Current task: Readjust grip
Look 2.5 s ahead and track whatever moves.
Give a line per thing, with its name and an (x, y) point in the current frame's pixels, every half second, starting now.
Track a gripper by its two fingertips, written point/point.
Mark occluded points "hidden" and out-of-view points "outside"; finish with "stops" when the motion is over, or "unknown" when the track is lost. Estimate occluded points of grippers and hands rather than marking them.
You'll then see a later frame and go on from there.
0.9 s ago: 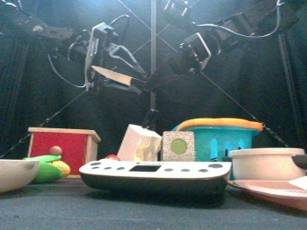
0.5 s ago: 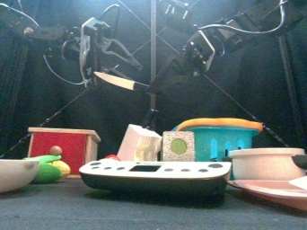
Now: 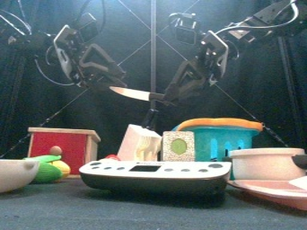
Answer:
white-bladed knife with black handle: (143, 95) (157, 100) (157, 101) (158, 102) (158, 103) (164, 100)
robot's left gripper: (126, 83)/(123, 69) (124, 95)/(118, 86) (130, 98)/(125, 90) (135, 96)/(131, 89) (135, 97)/(133, 92) (137, 101)/(136, 98)
robot's right gripper: (165, 91)/(166, 95) (180, 95)/(180, 100) (181, 95)/(181, 101) (181, 97)/(181, 102) (181, 97)/(181, 102) (188, 92)/(188, 99)

